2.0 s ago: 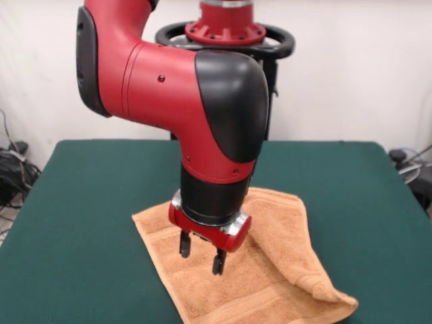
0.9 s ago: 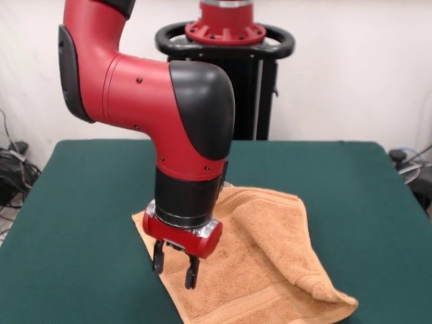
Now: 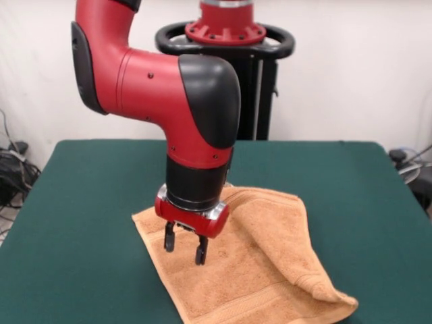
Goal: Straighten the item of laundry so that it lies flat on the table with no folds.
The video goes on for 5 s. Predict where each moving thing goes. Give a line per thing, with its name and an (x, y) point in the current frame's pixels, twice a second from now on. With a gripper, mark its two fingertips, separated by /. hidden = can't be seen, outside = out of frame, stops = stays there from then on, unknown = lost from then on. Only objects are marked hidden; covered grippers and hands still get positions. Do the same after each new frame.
orange towel: (241, 262) (241, 261) (241, 261) (242, 261) (242, 261) (242, 261) (240, 261) (237, 262) (225, 263) (216, 265) (213, 265)
gripper: (196, 260)/(174, 251) (191, 257)/(171, 249) (191, 256)/(170, 249) (192, 257)/(171, 251) (194, 257)/(174, 247) (192, 257)/(173, 245) (186, 259)/(168, 245) (178, 262)/(160, 247) (158, 266)/(139, 251) (149, 268)/(131, 253) (148, 268)/(130, 252)

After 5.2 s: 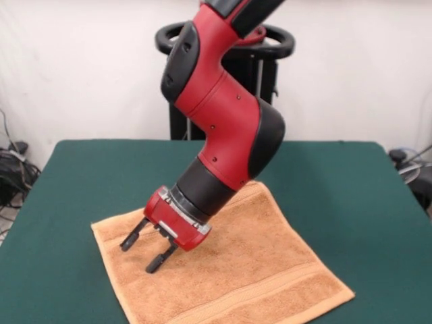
orange towel: (212, 265) (193, 264) (170, 257) (161, 252) (161, 252) (157, 253) (147, 253) (145, 254) (147, 253) (153, 251) (153, 251)
gripper: (146, 268)/(128, 252) (125, 261)/(108, 244) (103, 241)/(89, 224) (99, 233)/(85, 217) (98, 234)/(85, 217) (94, 237)/(79, 221) (78, 247)/(59, 234) (78, 247)/(59, 235) (81, 244)/(63, 231) (123, 217)/(107, 204) (168, 199)/(151, 188)

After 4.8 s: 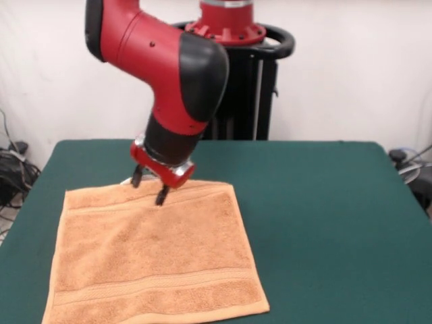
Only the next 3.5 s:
orange towel: (153, 251) (153, 251) (152, 258) (149, 265) (147, 283) stops
gripper: (155, 201)/(138, 188) (188, 214)/(170, 203) (202, 264)/(182, 253) (198, 275)/(177, 265) (189, 323)/(164, 314) (202, 269)/(181, 258) (227, 204)/(207, 194) (212, 249)/(187, 238)

